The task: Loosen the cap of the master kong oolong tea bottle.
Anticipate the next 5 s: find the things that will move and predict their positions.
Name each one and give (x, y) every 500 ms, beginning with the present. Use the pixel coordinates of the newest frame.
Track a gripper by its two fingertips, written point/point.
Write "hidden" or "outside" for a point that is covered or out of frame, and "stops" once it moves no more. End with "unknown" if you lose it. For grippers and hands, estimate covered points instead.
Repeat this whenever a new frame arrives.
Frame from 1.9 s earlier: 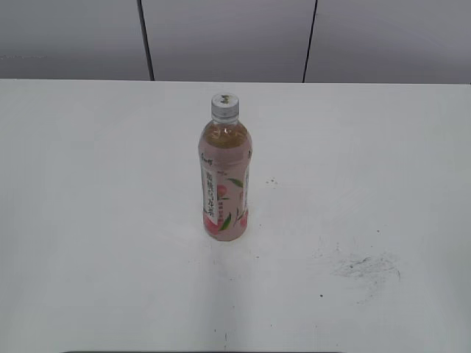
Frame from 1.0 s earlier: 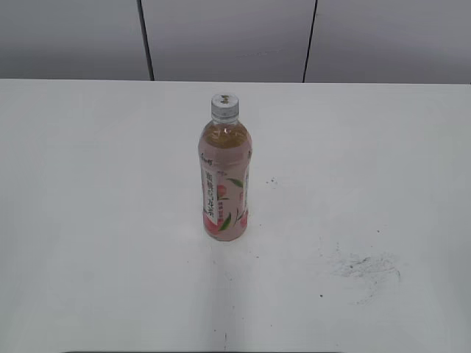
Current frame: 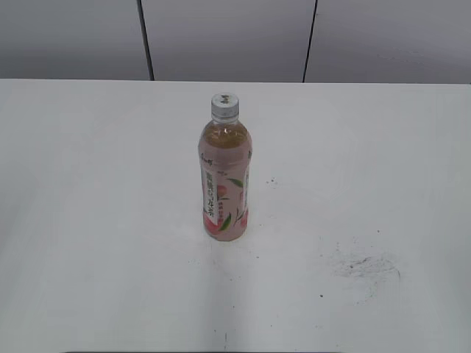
pink oolong tea bottle: (225, 174) (225, 174) (225, 174) (225, 174) (225, 174) (225, 174) (228, 174) (237, 175) (245, 175) (271, 175) (285, 179)
white bottle cap: (225, 104) (225, 104) (225, 104) (225, 104) (225, 104) (225, 104) (229, 105) (238, 105) (248, 106) (277, 104) (293, 109)
robot's left gripper: outside outside outside (103, 163)/(122, 174) (150, 194)/(175, 219) (180, 180)/(203, 206) (200, 162)/(222, 188) (232, 159)/(251, 182) (236, 159)/(251, 176) (289, 144)/(306, 164) (293, 172)/(309, 192)

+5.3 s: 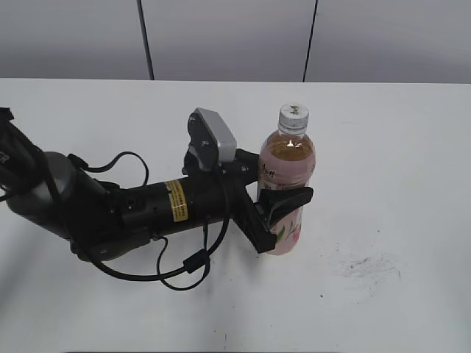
robot's right gripper: outside outside (443, 119)/outside (322, 101)/(368, 102) (268, 82)/(314, 82) (270, 103)/(304, 102) (274, 119)/(306, 118) (278, 122)/(298, 116) (282, 129)/(285, 112) (253, 98)/(279, 72) (258, 90)/(293, 90)

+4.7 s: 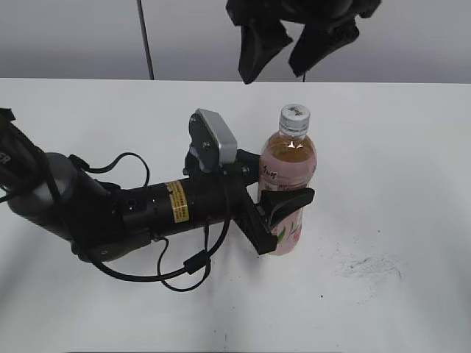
robot's right gripper: (249, 76)/(290, 70) (272, 113)/(304, 111) (278, 111)/(304, 109) (283, 116)/(297, 105) (288, 118)/(287, 102) (265, 104)/(294, 82) (265, 100)/(310, 97) (276, 120)/(309, 117) (288, 125)/(297, 111) (295, 128)/(290, 109) (279, 120)/(308, 94)

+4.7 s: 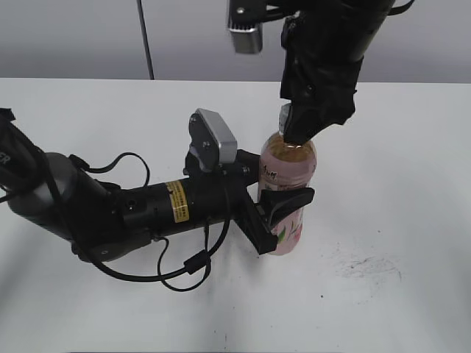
robot's right gripper: (294, 136)/(288, 100) (271, 110)/(318, 102) (265, 114)/(315, 115) (280, 121)/(302, 118) (295, 129)/(288, 110) (287, 133)/(278, 95) (257, 80)/(303, 77) (269, 102)/(308, 100) (277, 114)/(300, 112) (284, 123)/(287, 106) (288, 124)/(283, 105)

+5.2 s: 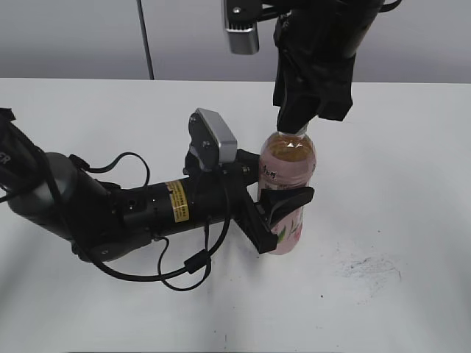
robot's right gripper: (288, 124)/(283, 105) (285, 133)/(281, 95) (249, 84)/(298, 83) (267, 105)/(313, 103) (278, 116)/(301, 114) (290, 126)/(286, 107) (296, 126)/(285, 107) (296, 122)/(285, 103) (293, 123)/(281, 92) (274, 112)/(280, 81) (260, 95)/(302, 90)

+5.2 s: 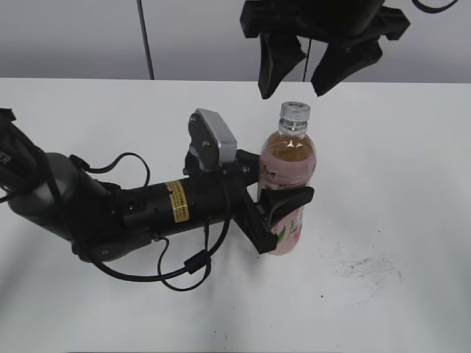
white bottle cap: (295, 113) (295, 113) (294, 113) (294, 113) (294, 114) (294, 110) (294, 102) hidden (403, 249) (386, 258) (384, 258)
robot's left gripper: (295, 172)/(310, 192) (295, 172)/(310, 192) (295, 172)/(310, 192) (295, 172)/(310, 192) (295, 172)/(310, 192) (295, 172)/(310, 192) (294, 172)/(310, 192) (294, 172)/(309, 192) (294, 172)/(310, 192) (295, 173)/(310, 193) (282, 176)/(300, 201)
robot's right gripper: (267, 91)/(312, 89) (261, 105)/(305, 105) (266, 105)/(301, 105) (278, 125)/(303, 123) (284, 127)/(300, 117) (290, 130)/(294, 113) (285, 101)/(288, 83) (361, 79)/(381, 72) (391, 252)/(411, 248) (370, 260)/(410, 254) (371, 249)/(412, 242)

